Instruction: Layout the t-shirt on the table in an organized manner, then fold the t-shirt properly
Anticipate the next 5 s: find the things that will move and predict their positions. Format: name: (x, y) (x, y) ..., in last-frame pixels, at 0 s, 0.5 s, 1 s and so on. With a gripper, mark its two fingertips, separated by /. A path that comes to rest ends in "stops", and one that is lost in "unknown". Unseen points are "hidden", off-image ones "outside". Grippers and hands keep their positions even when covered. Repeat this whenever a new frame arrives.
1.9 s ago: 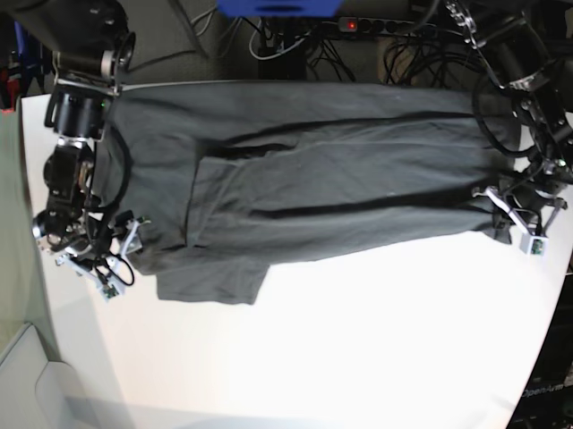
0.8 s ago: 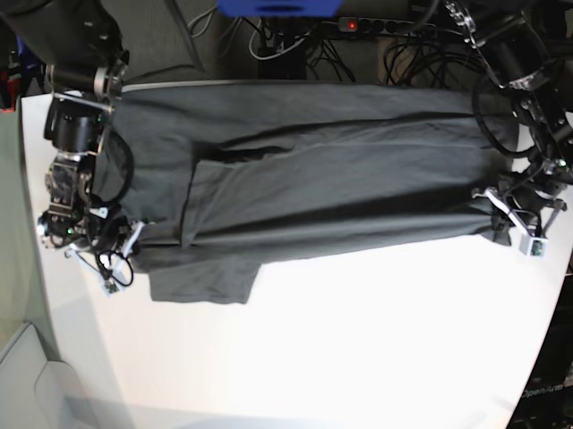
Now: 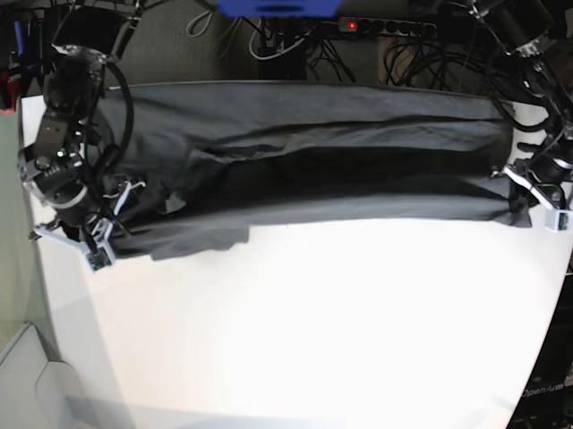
dark grey t-shirt: (290, 159) (293, 145) (294, 135) stops
robot's left gripper: (515, 210)/(514, 209) (532, 193)/(531, 193) (526, 161)/(525, 161) (522, 147)/(521, 147) (510, 137)/(509, 137) (525, 139)/(489, 136) (522, 141)/(485, 137) (518, 151)/(482, 149) stops
robot's right gripper: (112, 238)/(109, 239) (115, 193)/(113, 195) (123, 153)/(120, 154) (127, 147)/(125, 149) (132, 131)/(129, 132) (142, 118)/(119, 131) (136, 120)/(112, 133) (127, 128)/(104, 142) (97, 177)/(73, 191) (170, 214)/(149, 232) (191, 209)/(172, 225)

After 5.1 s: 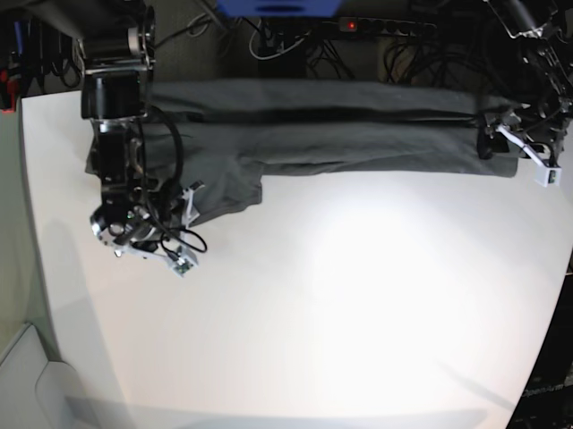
robot's right gripper: (192, 209)/(173, 224) (188, 212)/(187, 213) (172, 222)/(159, 233) (168, 207)/(141, 224) (172, 206)/(161, 214) (170, 201)/(168, 202) (170, 210)/(150, 223) (192, 216)/(170, 230) (183, 216)/(160, 226) (183, 217)/(180, 218) (150, 207)/(148, 208)

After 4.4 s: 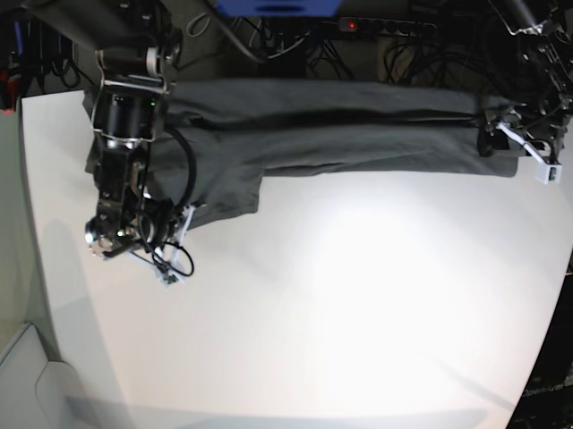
robot's right gripper: (183, 217)/(180, 218) (156, 220)/(154, 221) (147, 191)/(145, 192) (128, 192)/(126, 193) (130, 165)/(128, 166) (132, 153)/(129, 154) (126, 146)/(123, 147) (123, 138)/(121, 139) (127, 131)/(124, 133) (138, 123)/(114, 135) (124, 119)/(100, 130)

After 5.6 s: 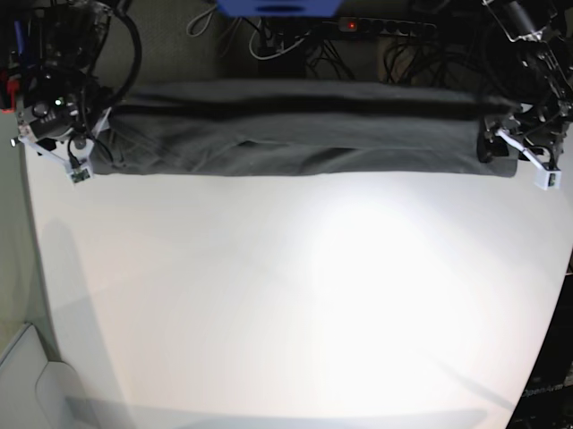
dark grey t-shirt: (297, 129) (297, 129) (297, 129) (297, 129) (297, 129) (296, 128) (295, 129) (301, 140) (310, 154) (307, 156) (288, 156)
robot's left gripper: (517, 157)/(482, 157) (517, 154)/(482, 154) (517, 154)/(482, 154) (517, 153)/(482, 153) (501, 152)/(485, 152) (494, 151)/(490, 151) (489, 164)/(485, 163) (513, 192)/(508, 192) (513, 212)/(509, 212) (485, 203)/(481, 203) (424, 217)/(419, 217)
robot's right gripper: (94, 122)/(69, 131) (114, 148)/(83, 158) (139, 134)/(111, 142) (142, 136)/(114, 144) (142, 136)/(115, 145) (142, 136)/(115, 145) (142, 136)/(115, 145) (142, 136)/(115, 145) (155, 148)/(128, 158) (158, 156)/(132, 166) (159, 157)/(133, 167)

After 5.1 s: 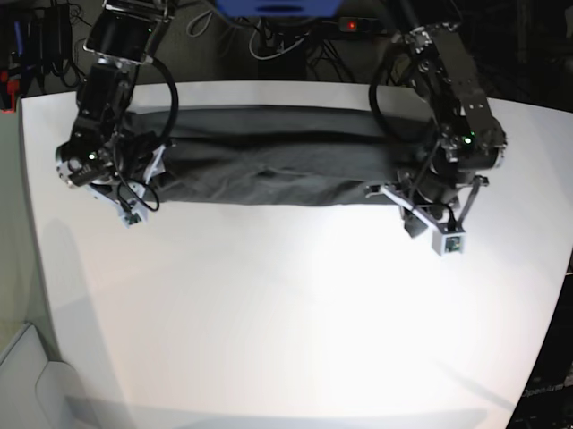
dark grey t-shirt: (283, 156) (281, 157) (278, 157) (276, 157) (277, 158) (277, 158) (272, 156) (269, 154) (269, 155) (274, 158) (288, 161)
robot's left gripper: (412, 213)/(407, 214) (368, 210)/(363, 209) (350, 211)/(345, 211) (350, 211)/(323, 212) (364, 234)/(331, 238) (448, 194)/(421, 203) (441, 182)/(415, 192) (447, 177)/(421, 188) (447, 173)/(421, 183) (453, 170)/(427, 179) (453, 168)/(427, 178)
robot's right gripper: (159, 157)/(133, 167) (159, 157)/(133, 167) (159, 157)/(133, 167) (159, 157)/(133, 167) (159, 157)/(133, 167) (158, 159)/(132, 169) (133, 160)/(105, 170) (141, 147)/(108, 151) (153, 139)/(122, 142) (153, 149)/(146, 150) (157, 179)/(150, 181)

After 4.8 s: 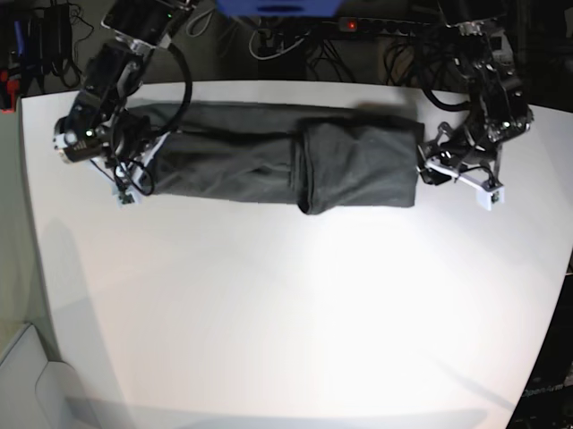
dark grey t-shirt: (278, 156) (303, 168) (303, 168) (303, 168) (307, 168) (326, 166) (344, 167) (350, 169) (351, 168) (351, 165) (351, 164)
robot's left gripper: (452, 169)/(427, 179) (453, 168)/(428, 178) (447, 189)/(444, 190) (488, 149)/(487, 149) (446, 166)/(446, 166) (427, 177)/(427, 177) (427, 176)/(426, 176) (426, 168)/(426, 168) (432, 171)/(432, 172) (482, 168)/(482, 168) (504, 148)/(504, 148)
robot's right gripper: (152, 147)/(146, 149) (200, 183)/(194, 187) (213, 186)/(207, 190) (213, 187)/(207, 191) (214, 185)/(208, 189) (281, 185)/(275, 190) (351, 167)/(346, 173) (376, 170)/(372, 175) (374, 172)/(370, 177) (378, 175)/(373, 182) (396, 167)/(377, 195)

